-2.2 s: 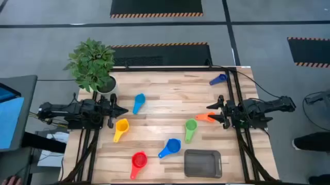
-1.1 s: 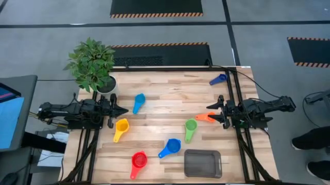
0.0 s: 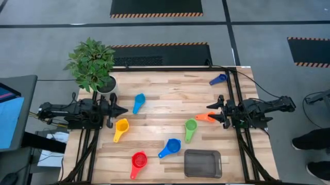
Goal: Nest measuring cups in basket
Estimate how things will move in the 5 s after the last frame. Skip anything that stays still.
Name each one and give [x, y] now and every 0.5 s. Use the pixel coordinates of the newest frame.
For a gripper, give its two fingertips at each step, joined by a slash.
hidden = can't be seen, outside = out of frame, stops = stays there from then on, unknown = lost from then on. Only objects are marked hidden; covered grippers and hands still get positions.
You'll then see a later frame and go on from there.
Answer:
robot's left gripper: [128, 111]/[128, 111] [125, 96]/[125, 96] [126, 98]/[126, 98] [127, 101]/[127, 101] [108, 99]/[108, 99] [122, 94]/[122, 94] [122, 121]/[122, 121] [125, 116]/[125, 116] [126, 129]/[126, 129] [132, 146]/[132, 146] [125, 166]/[125, 166]
robot's right gripper: [208, 115]/[206, 107] [210, 108]/[208, 103] [209, 104]/[208, 100] [210, 103]/[208, 99] [238, 100]/[229, 93] [194, 113]/[192, 102] [155, 146]/[152, 134] [136, 161]/[133, 149] [152, 152]/[153, 141] [182, 138]/[185, 127] [188, 143]/[190, 132]

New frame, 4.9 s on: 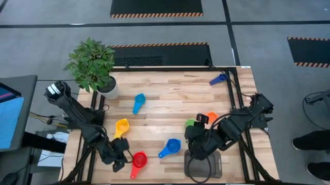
red measuring cup: [138, 163] [138, 163] [141, 161] [150, 155] stops
robot's left gripper: [127, 162]/[127, 162] [126, 168]/[126, 168] [136, 163]/[136, 163] [146, 147]/[146, 147] [124, 147]/[124, 147] [116, 145]/[116, 145] [117, 143]/[117, 143] stops
robot's right gripper: [187, 143]/[189, 132] [189, 142]/[191, 131] [189, 142]/[192, 131] [190, 145]/[193, 134] [176, 155]/[176, 143] [153, 149]/[153, 141] [153, 150]/[153, 143] [153, 151]/[153, 144] [153, 152]/[154, 145] [153, 151]/[154, 145] [153, 149]/[153, 147]

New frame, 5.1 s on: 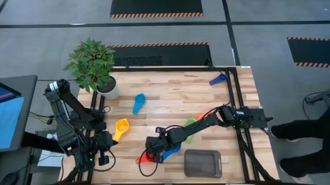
red measuring cup: [150, 155] [150, 153] [154, 152] [152, 152] [151, 150] [151, 149] [151, 149] [149, 149] [162, 153] [188, 159] [198, 161]
robot's right gripper: [153, 148]/[153, 147] [151, 146]/[151, 146] [152, 146]/[152, 146] [151, 147]/[152, 145] [150, 147]/[151, 142] [149, 146]/[151, 138] [152, 147]/[153, 139] [153, 144]/[153, 143] [158, 140]/[158, 139] [195, 152]/[195, 151] [207, 161]/[208, 160]

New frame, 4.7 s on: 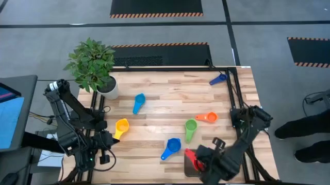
large blue measuring cup: [172, 147] [172, 147] [172, 147] [172, 147] [172, 147] [172, 147] [172, 147] [173, 147] [181, 152] [191, 157] [199, 162]
robot's right gripper: [205, 155]/[206, 154] [207, 156]/[207, 155] [201, 158]/[203, 155] [200, 156]/[204, 150] [176, 134]/[177, 129] [169, 138]/[171, 131] [173, 143]/[175, 134] [174, 142]/[176, 136] [174, 137]/[174, 137] [205, 159]/[205, 159] [209, 159]/[209, 159]

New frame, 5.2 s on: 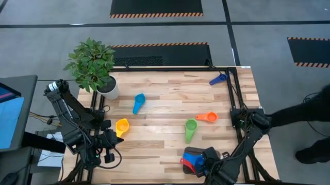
robot's left gripper: [124, 140]/[124, 140] [124, 140]/[124, 140] [124, 140]/[124, 140] [124, 140]/[124, 140] [124, 140]/[124, 140] [124, 140]/[124, 140] [124, 140]/[124, 140] [124, 140]/[124, 140] [124, 140]/[124, 140] [124, 139]/[124, 139] [122, 128]/[122, 128]
robot's right gripper: [207, 159]/[207, 159] [206, 163]/[206, 163] [204, 164]/[207, 163] [206, 163]/[212, 161] [200, 165]/[203, 163] [207, 171]/[211, 169] [200, 168]/[203, 166] [206, 167]/[209, 165] [202, 164]/[206, 161] [177, 131]/[179, 127] [185, 117]/[187, 115]

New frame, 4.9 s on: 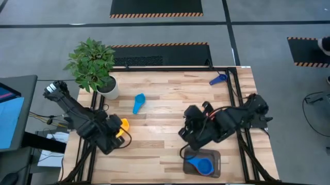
yellow measuring cup: [121, 128] [121, 128] [121, 129] [123, 132] [156, 132] [164, 129] [164, 129] [172, 124] stops
robot's left gripper: [120, 128]/[120, 128] [121, 124]/[122, 125] [123, 127]/[123, 127] [128, 131]/[128, 131] [159, 128]/[159, 128] [157, 140]/[157, 140] [157, 144]/[157, 144] [160, 128]/[160, 128] [162, 126]/[162, 126] [179, 111]/[179, 111] [181, 114]/[181, 114]
robot's right gripper: [183, 118]/[186, 115] [201, 121]/[202, 120] [210, 130]/[211, 130] [214, 136]/[214, 135] stops

